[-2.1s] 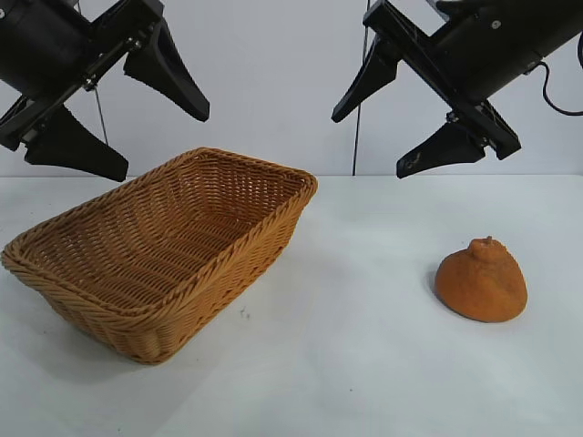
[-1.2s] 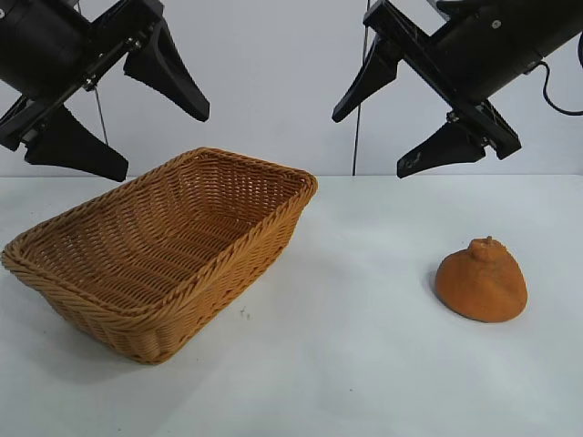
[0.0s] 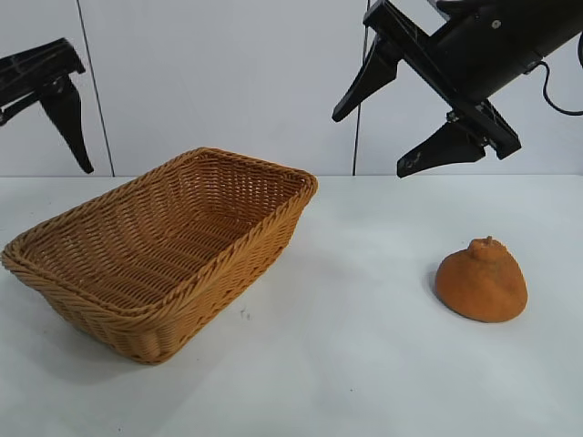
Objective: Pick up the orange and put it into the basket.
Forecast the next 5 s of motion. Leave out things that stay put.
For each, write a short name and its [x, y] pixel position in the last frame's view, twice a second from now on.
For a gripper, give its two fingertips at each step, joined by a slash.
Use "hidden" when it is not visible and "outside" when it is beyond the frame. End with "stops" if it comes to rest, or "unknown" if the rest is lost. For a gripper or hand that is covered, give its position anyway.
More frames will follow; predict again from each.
woven wicker basket: [161, 253] [162, 253] [175, 248] [192, 245] [216, 250] [240, 255] [249, 259] stops
left gripper: [90, 172]/[0, 218] [105, 262]/[7, 330] [85, 261]/[38, 307] [78, 259]/[66, 287] [102, 255]/[86, 269] [126, 252]/[106, 252] [130, 216]/[81, 218] [125, 167]/[39, 177] [31, 168]/[0, 175] outside outside
right gripper: [335, 119]/[399, 175] [335, 119]/[399, 175] [334, 120]/[398, 175] [333, 121]/[398, 176] [332, 122]/[398, 178] [332, 124]/[397, 181] [332, 125]/[398, 182] [332, 126]/[398, 182] [358, 138]/[427, 192] [418, 164]/[492, 210] [450, 187]/[532, 221]

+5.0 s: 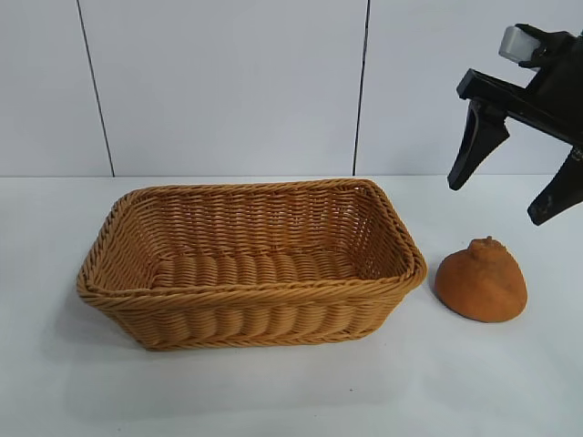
orange with knobby top: [481, 280] [481, 280] [481, 280] [480, 282] [491, 235] [482, 156] [354, 129] [271, 200] [285, 264] [293, 266] [293, 266]
right gripper: [453, 188]/[535, 222] [456, 188]/[538, 221] [486, 198]/[576, 222] [472, 248]/[554, 275] [478, 233]/[537, 248] [478, 154]/[511, 150] [351, 126]/[383, 125] [262, 192]/[299, 197] [241, 225]/[316, 248] [275, 171]/[377, 181] [443, 145]/[549, 149]

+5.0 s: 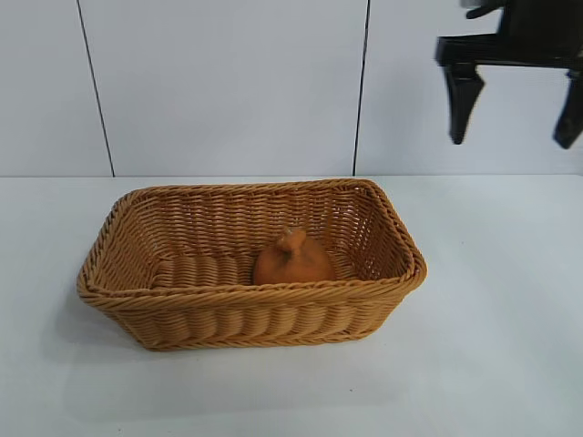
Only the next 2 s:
right gripper: [457, 143]/[563, 147] [552, 153]/[581, 158] outside outside outside

